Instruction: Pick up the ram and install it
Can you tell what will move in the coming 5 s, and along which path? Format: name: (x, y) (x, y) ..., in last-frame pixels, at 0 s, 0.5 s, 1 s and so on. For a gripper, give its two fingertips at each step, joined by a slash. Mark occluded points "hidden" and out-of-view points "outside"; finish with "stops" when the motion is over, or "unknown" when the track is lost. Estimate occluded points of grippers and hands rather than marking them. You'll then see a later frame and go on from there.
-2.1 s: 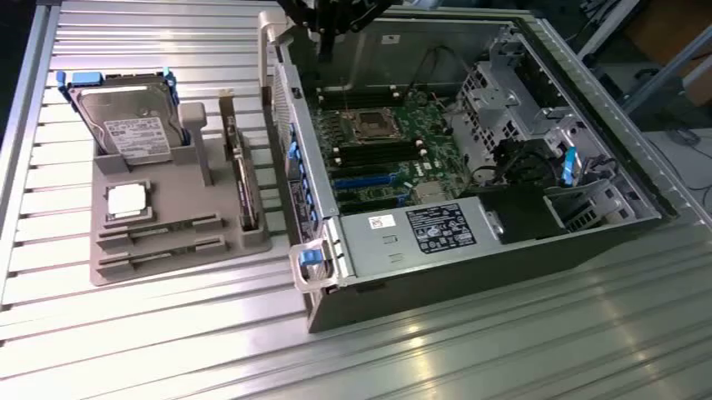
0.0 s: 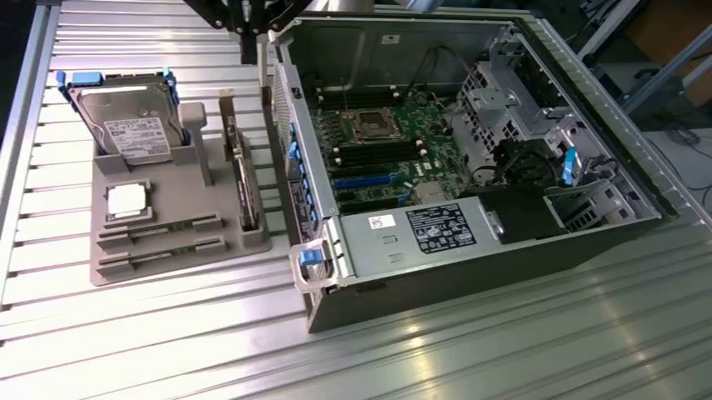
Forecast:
gripper: (253, 50)/(253, 50) (230, 50)/(229, 50) (203, 50)/(203, 50) (182, 51)/(182, 51) (156, 51)/(155, 51) (155, 56)/(154, 56) (156, 77)/(155, 77) (157, 103)/(156, 103) (158, 124)/(157, 124) stops

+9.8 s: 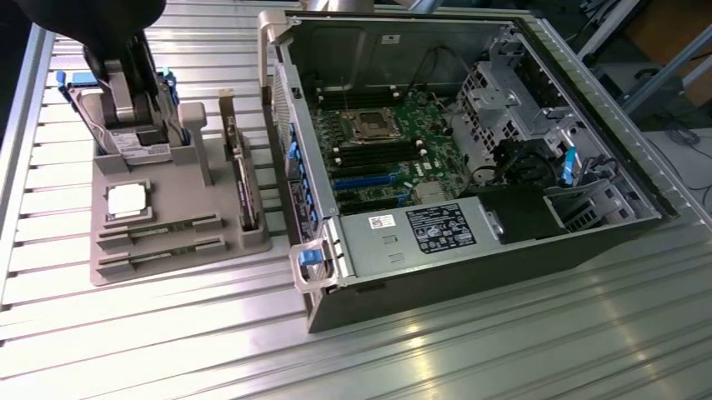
gripper: (152, 130)/(152, 131) (151, 121)/(154, 140) (151, 125)/(154, 144) (147, 134)/(150, 152) (147, 143)/(150, 161) (145, 152)/(148, 169) (147, 157)/(149, 175) (149, 164)/(152, 181) (152, 174)/(155, 190) (154, 187)/(157, 204) (157, 203)/(160, 219)

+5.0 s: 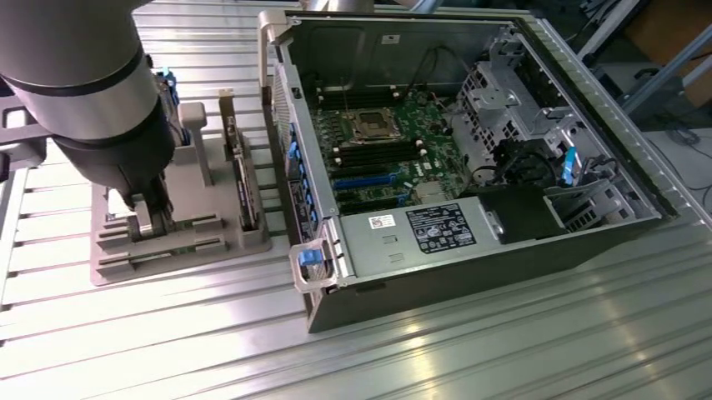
green RAM stick: (162, 253) (162, 253) (162, 253) (162, 253) (162, 253) (162, 253) (161, 251) (158, 247) (154, 241) (149, 236) (141, 226)
gripper: (157, 203)/(160, 219) (161, 214)/(164, 230) (162, 219)/(165, 235) (163, 229)/(166, 245) (161, 234)/(164, 249) (160, 239)/(162, 245) (161, 241)/(161, 243) (158, 235)/(158, 238) (154, 229)/(154, 231) (150, 222)/(151, 225) (145, 213)/(145, 216)

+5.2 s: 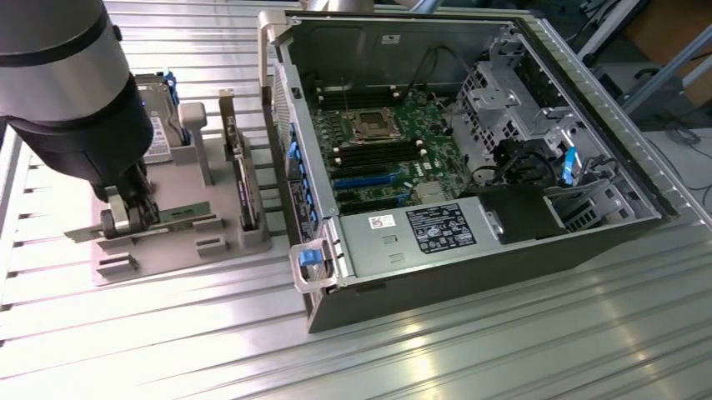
green RAM stick: (138, 222) (132, 213) (123, 202) (115, 191) (107, 179) (100, 170) (109, 163) (143, 160) (177, 157) (212, 154) (251, 151)
gripper: (143, 209)/(143, 212) (137, 198)/(137, 201) (131, 188)/(131, 191) (125, 178)/(125, 181) (119, 167)/(119, 170) (109, 150)/(109, 153) (109, 149)/(109, 152) (147, 146)/(148, 149) (182, 144)/(183, 147) (219, 142)/(220, 144) (256, 139)/(257, 142)

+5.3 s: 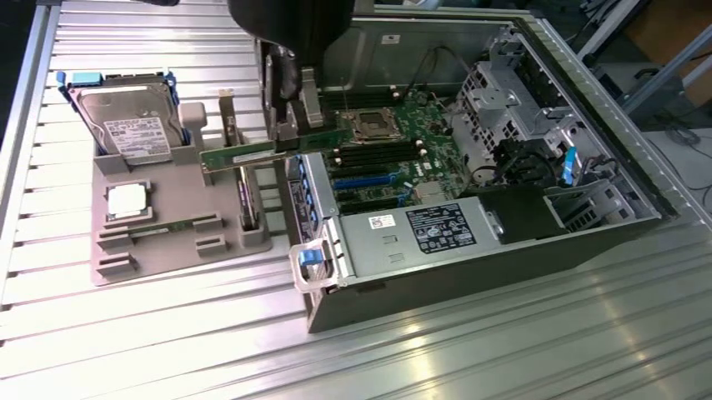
green RAM stick: (274, 149) (310, 147) (346, 143) (382, 140) (411, 132) (440, 124) (462, 115) (457, 101) (472, 94) (487, 88) (487, 82)
gripper: (282, 138)/(283, 140) (312, 136)/(313, 138) (353, 134)/(354, 136) (386, 133)/(388, 135) (427, 131)/(428, 133) (470, 125)/(471, 127) (472, 105)/(473, 107) (466, 86)/(467, 88) (480, 82)/(481, 84) (498, 75)/(500, 77) (499, 70)/(500, 71)

